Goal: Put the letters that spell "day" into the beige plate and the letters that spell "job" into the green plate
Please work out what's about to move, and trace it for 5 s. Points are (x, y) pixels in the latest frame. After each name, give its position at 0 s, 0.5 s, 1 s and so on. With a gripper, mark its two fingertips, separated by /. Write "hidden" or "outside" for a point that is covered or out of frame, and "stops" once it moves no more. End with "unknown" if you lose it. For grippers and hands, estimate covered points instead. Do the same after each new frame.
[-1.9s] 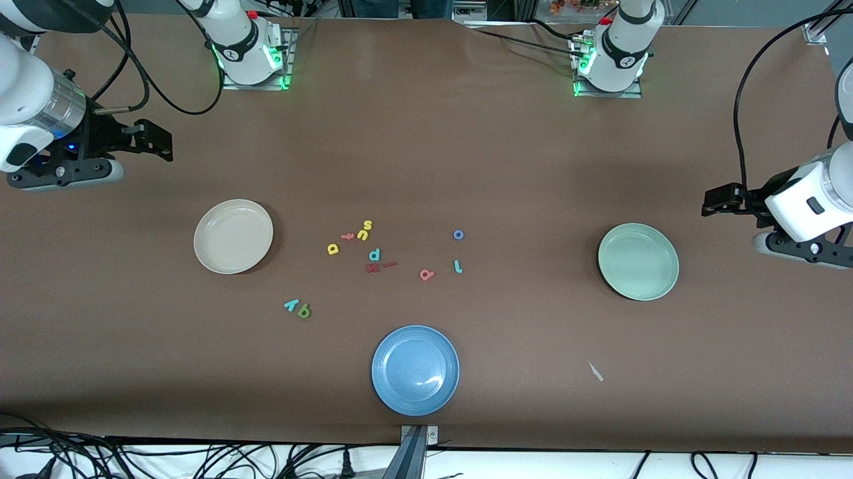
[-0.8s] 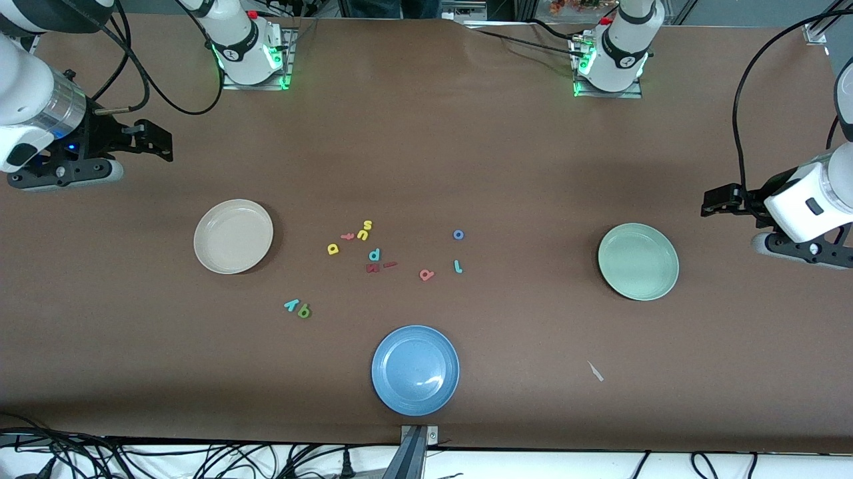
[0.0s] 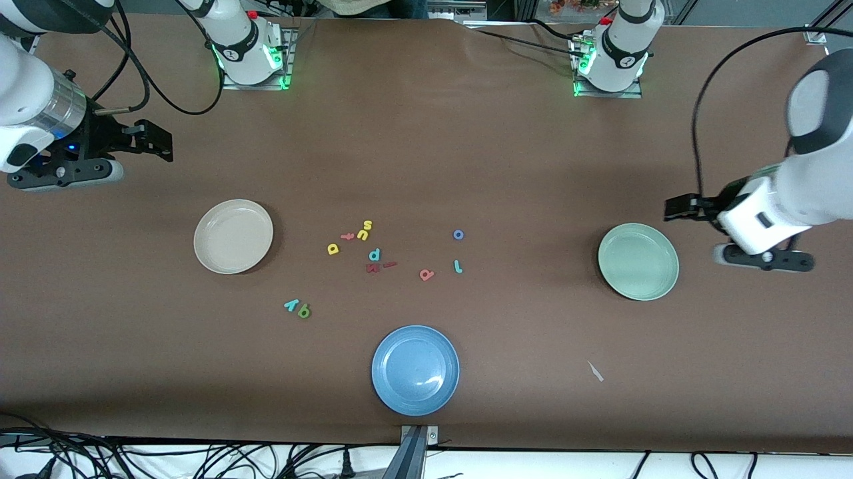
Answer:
teal letter j: (457, 266) (457, 266) (457, 266) (457, 266) hidden hidden hidden hidden hidden hidden (586, 243)
robot's left gripper: (665, 216)/(713, 221) (575, 227)/(620, 222) (501, 249)/(536, 232) (463, 273)/(490, 253) (447, 276)/(470, 259) (452, 275)/(466, 264) (452, 273)/(465, 263) (456, 270)/(461, 266) (458, 270)/(461, 268) (484, 265)/(488, 262) (567, 251)/(572, 249)
robot's right gripper: (116, 164)/(168, 157) (116, 164)/(168, 157) (116, 164)/(168, 157) (123, 170)/(174, 163) (144, 187)/(193, 179) (168, 213)/(215, 204) (214, 253)/(257, 245) (259, 273)/(299, 267) (295, 269)/(331, 264) (299, 260)/(334, 256) (307, 254)/(341, 251)

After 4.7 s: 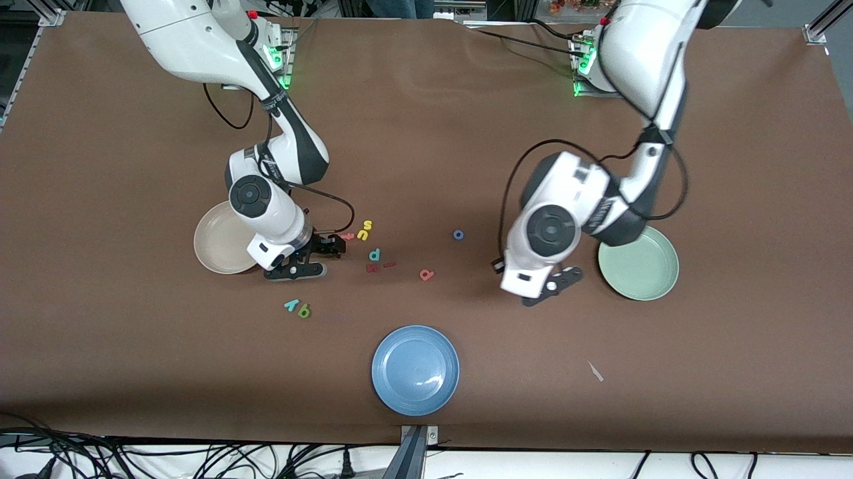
teal letter j: hidden (586, 243) hidden hidden hidden hidden hidden hidden hidden hidden (642, 258)
yellow letter: hidden (333, 249) (333, 249) (333, 249) (333, 249) (333, 249) (333, 249) (328, 248) (303, 244) (278, 240) hidden
robot's left gripper: (516, 256)/(520, 254) (597, 249)/(602, 247) (638, 255)/(642, 254) (639, 256)/(643, 256) (644, 254)/(648, 253) (633, 256)/(660, 253) (630, 259)/(667, 255) (578, 256)/(614, 243) (516, 244)/(549, 228) (461, 227)/(488, 214) (450, 232)/(474, 218)
robot's right gripper: (302, 258)/(337, 255) (308, 253)/(342, 249) (311, 251)/(344, 247) (313, 251)/(344, 247) (316, 250)/(343, 248) (318, 251)/(341, 249) (324, 251)/(338, 250) (326, 251)/(337, 250) (313, 247)/(324, 246) (280, 247)/(291, 244) (242, 235)/(253, 231)

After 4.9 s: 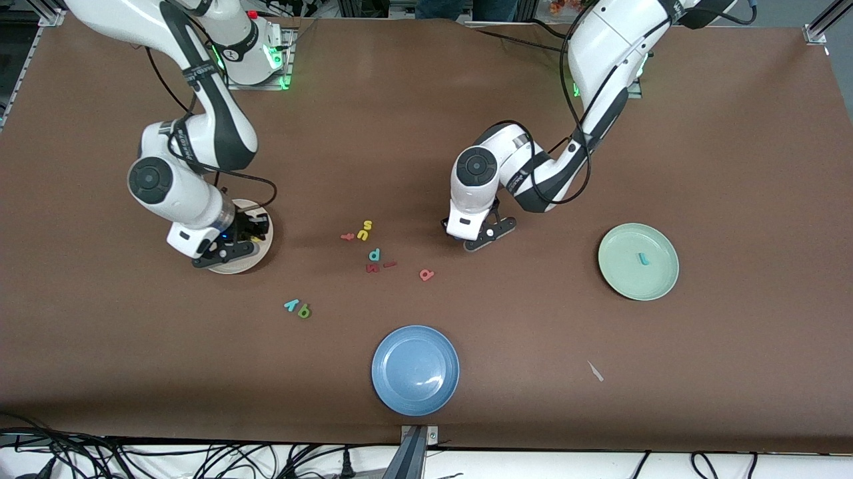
robot's left gripper: (454, 229)/(479, 215) (450, 238)/(473, 224) (450, 236)/(470, 224) (450, 238)/(467, 227) (453, 236)/(461, 231) (462, 245)/(470, 240) (559, 255)/(569, 249) (627, 253)/(637, 250) (627, 256)/(637, 254) (615, 257)/(643, 250) (554, 258)/(588, 240)
robot's right gripper: (250, 240)/(261, 237) (232, 225)/(243, 222) (223, 225)/(249, 218) (227, 236)/(254, 228) (263, 267)/(290, 259) (271, 292)/(298, 283) (275, 302)/(301, 294) (278, 303)/(300, 296) (281, 305)/(299, 299) (284, 305)/(298, 300) (277, 299)/(291, 295)

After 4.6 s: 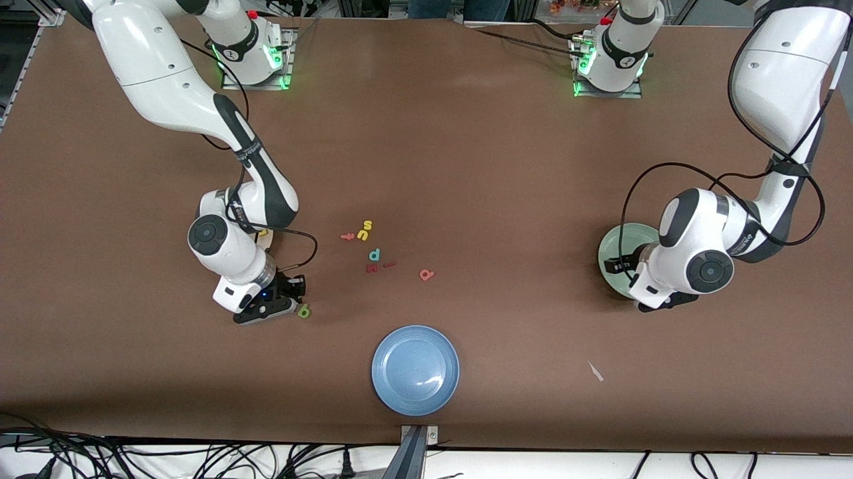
robot's left gripper: (612, 258)/(642, 250) (545, 258)/(579, 239) (467, 269)/(496, 245) (435, 287)/(461, 264) (421, 283)/(447, 264) (420, 279)/(444, 262) (421, 283)/(443, 266) (423, 282)/(440, 270) stops
robot's right gripper: (284, 305)/(298, 300) (275, 297)/(289, 292) (244, 262)/(259, 257) (210, 238)/(236, 230) (219, 250)/(250, 240) (268, 279)/(299, 268) (280, 306)/(310, 295) (294, 315)/(323, 304) (291, 316)/(318, 305) (293, 317)/(317, 307) (293, 319)/(308, 313)

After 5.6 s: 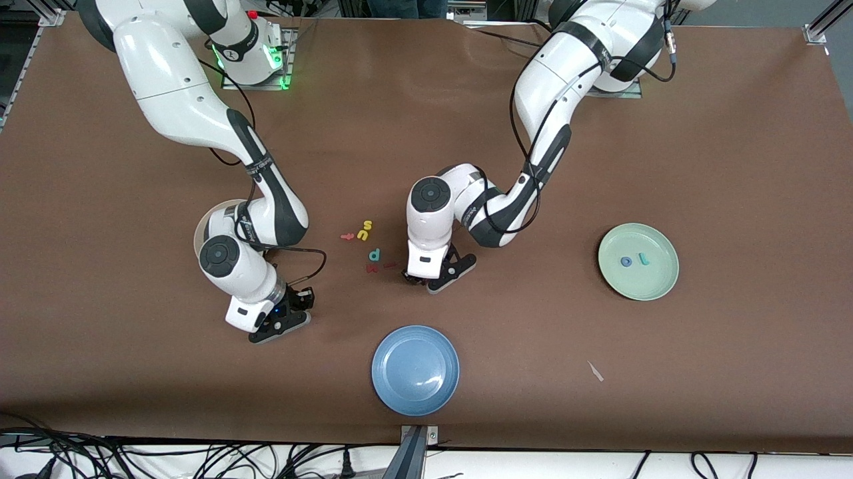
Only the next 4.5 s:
robot's left gripper: (422, 280)/(434, 271) (423, 286)/(435, 277) (422, 282)/(434, 274) (420, 278)/(432, 269) (421, 278)/(433, 269) (419, 277)/(432, 268) (419, 276)/(431, 268) (420, 275)/(429, 268) (420, 281)/(430, 274) (477, 265)/(488, 257)
robot's right gripper: (293, 319)/(305, 314) (270, 298)/(281, 293) (234, 240)/(248, 234) (216, 226)/(248, 213) (199, 215)/(234, 202) (173, 198)/(212, 185) (124, 169)/(171, 156) (96, 144)/(148, 131) (78, 152)/(132, 141) (72, 152)/(128, 142)

